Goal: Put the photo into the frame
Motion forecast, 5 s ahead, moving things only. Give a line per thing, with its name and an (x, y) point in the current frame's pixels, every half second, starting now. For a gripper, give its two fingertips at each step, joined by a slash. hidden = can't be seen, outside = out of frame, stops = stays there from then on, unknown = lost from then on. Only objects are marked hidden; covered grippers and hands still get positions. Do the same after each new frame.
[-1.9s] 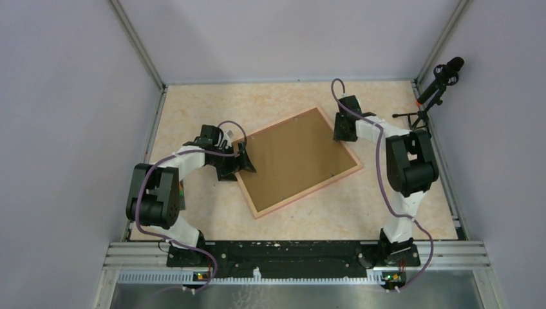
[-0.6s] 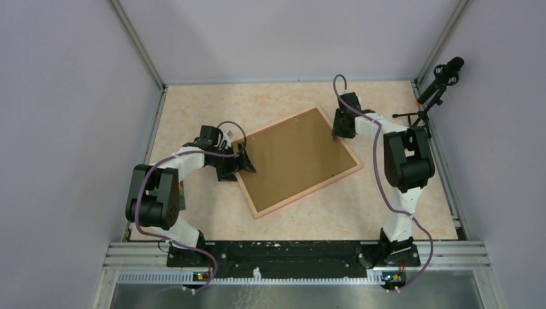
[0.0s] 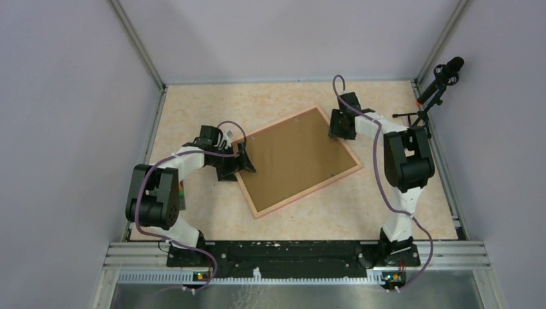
pink picture frame with photo: (292, 160) (292, 160) (292, 160) (292, 160) (292, 160) (292, 160) (292, 160) (292, 160) (288, 163) (281, 167) (276, 169)
robot's left gripper: (238, 179)/(255, 171) (238, 179)/(255, 171) (238, 179)/(255, 171) (237, 178)/(254, 170) (235, 174)/(253, 167) (235, 174)/(253, 167) (247, 164)/(266, 162) (275, 172)/(293, 179) (283, 184)/(301, 201) (290, 185)/(301, 206) (285, 176)/(296, 195)
robot's right gripper: (331, 136)/(343, 138) (334, 137)/(342, 137) (337, 137)/(342, 137) (337, 139)/(342, 139) (334, 143)/(345, 144) (339, 142)/(344, 142) (342, 160)/(361, 163) (331, 175)/(346, 186) (332, 182)/(332, 183) (332, 168)/(333, 169) (331, 143)/(345, 163)

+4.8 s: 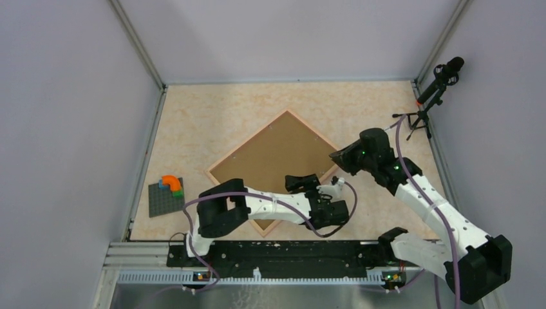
pink picture frame with photo: (276, 169) (276, 169) (276, 169) (276, 171) (274, 172) (282, 164) (279, 149) (278, 136) (312, 145) (345, 156) (366, 157)
robot's left gripper: (287, 176)/(293, 187) (284, 180)/(300, 202) (287, 187)/(302, 209) (296, 189)/(311, 209) (289, 184)/(296, 195) (290, 174)/(293, 178) (290, 109)/(296, 112) (251, 125)/(253, 122) (275, 136)/(277, 133) (321, 163)/(323, 159) (340, 165)/(342, 162)
robot's right gripper: (331, 154)/(333, 158) (324, 154)/(341, 170) (330, 168)/(336, 174) (335, 172)/(336, 173) (335, 174)/(336, 175) (337, 136)/(359, 150) (403, 88)/(434, 96) (374, 102)/(404, 108) (368, 110)/(396, 115) (367, 116)/(395, 121) (370, 121)/(398, 127)

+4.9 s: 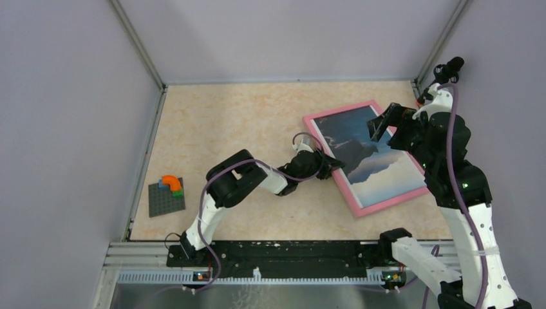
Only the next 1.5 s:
pink picture frame with photo: (370, 159) (337, 145) (346, 134) (348, 138)
robot's left gripper: (341, 166)/(344, 162) (304, 149)/(307, 146) (317, 141)/(319, 137) (304, 152)/(319, 139)

